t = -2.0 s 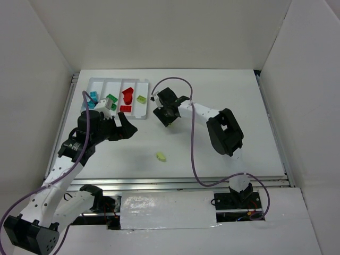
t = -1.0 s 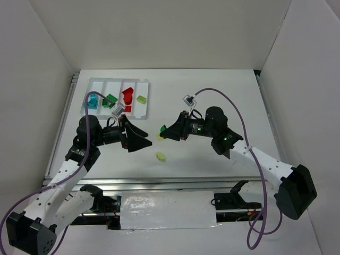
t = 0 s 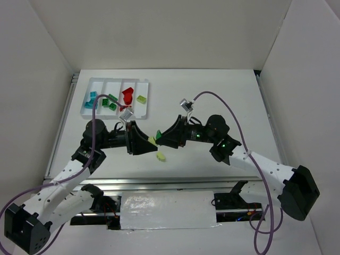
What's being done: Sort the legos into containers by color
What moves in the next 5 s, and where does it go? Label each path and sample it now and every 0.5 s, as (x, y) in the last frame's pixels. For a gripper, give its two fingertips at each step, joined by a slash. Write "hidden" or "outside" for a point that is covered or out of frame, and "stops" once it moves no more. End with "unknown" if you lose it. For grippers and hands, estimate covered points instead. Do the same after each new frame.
dark green lego: (159, 135) (175, 132) (185, 132) (184, 136) (181, 139) (175, 147) (174, 148) (172, 144) (158, 119) hidden (105, 87)
small lime green lego: (152, 141) hidden hidden hidden (142, 108) stops
robot's left gripper: (157, 143)/(157, 147) (148, 115)/(153, 115) (132, 102)/(138, 99) (133, 109)/(144, 104) (135, 106)/(147, 103) (172, 138)/(174, 146) (174, 143)/(175, 149) (175, 144)/(176, 148) (148, 108)/(153, 108) (101, 95)/(107, 90) (98, 85)/(105, 80)
robot's right gripper: (156, 140)/(157, 137) (174, 131)/(176, 129) (182, 136)/(185, 134) (181, 139)/(184, 138) (176, 143)/(178, 141) (173, 154)/(172, 150) (172, 155)/(171, 151) (171, 155)/(171, 149) (168, 154)/(172, 145) (170, 157)/(176, 151) (172, 165)/(177, 157)

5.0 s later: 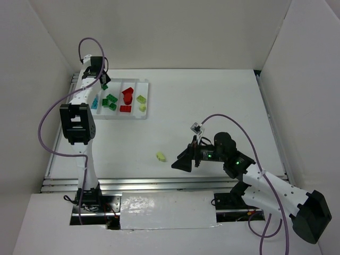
dark green lego: (105, 87) (108, 87) (111, 87) stops
oblong lime green lego: (161, 157) (161, 157) (161, 157) (160, 156) hidden hidden (140, 99) (138, 100) (137, 103) (137, 108) (137, 108)
robot's left gripper: (97, 85)/(104, 81) (100, 91)/(112, 84) (117, 115)/(133, 110) (101, 134)/(119, 132) (99, 137)/(118, 135) (88, 136)/(107, 132) (91, 136)/(109, 131) (92, 135)/(110, 131) (92, 135)/(110, 131) (91, 135)/(110, 131) (87, 135)/(105, 129)
robot's right gripper: (172, 165)/(177, 157) (170, 163)/(177, 157) (156, 152)/(168, 148) (157, 156)/(161, 155) (148, 151)/(154, 148) (134, 111)/(141, 110) (140, 96)/(145, 97) (133, 95)/(138, 97) (132, 101)/(138, 103) (131, 102)/(139, 104) (145, 96)/(160, 97)

